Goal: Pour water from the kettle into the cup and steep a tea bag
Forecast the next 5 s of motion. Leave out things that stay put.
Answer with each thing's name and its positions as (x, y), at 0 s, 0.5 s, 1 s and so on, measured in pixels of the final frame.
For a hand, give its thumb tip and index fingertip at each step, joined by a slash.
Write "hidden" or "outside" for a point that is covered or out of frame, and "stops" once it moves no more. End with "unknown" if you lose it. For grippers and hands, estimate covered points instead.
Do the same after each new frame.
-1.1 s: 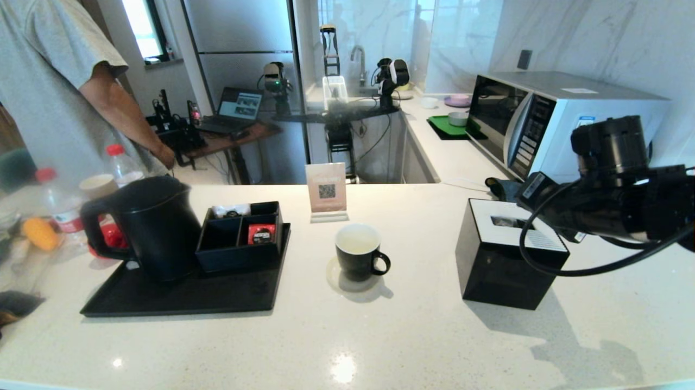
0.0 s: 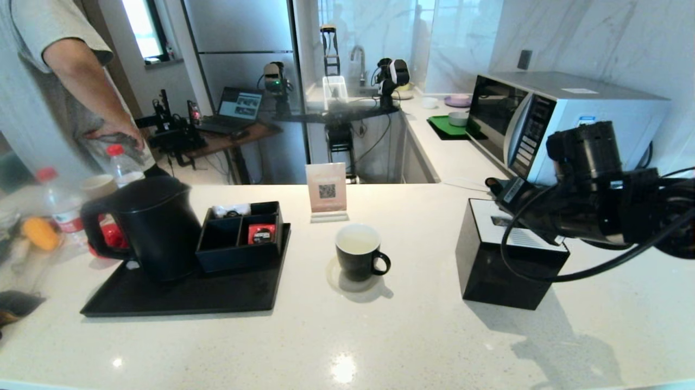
robot's right gripper: (508, 209) (506, 208) (516, 212) (520, 211) (526, 215) (530, 207) (572, 193) (655, 210) outside outside outside

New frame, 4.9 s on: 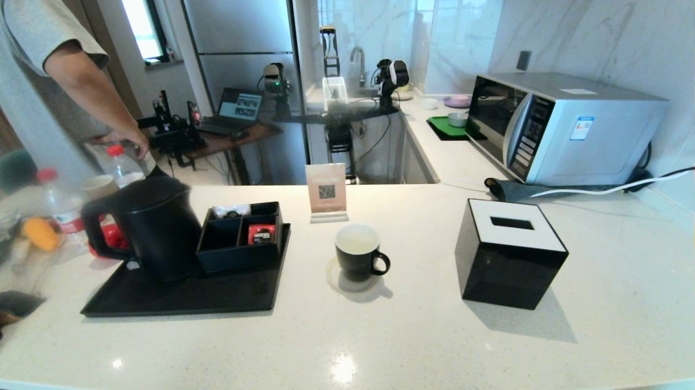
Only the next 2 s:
person's hand: (147, 147)/(140, 159) (147, 147)/(141, 159) (154, 133)/(147, 151) (172, 101)/(178, 100) (194, 107)/(200, 112)

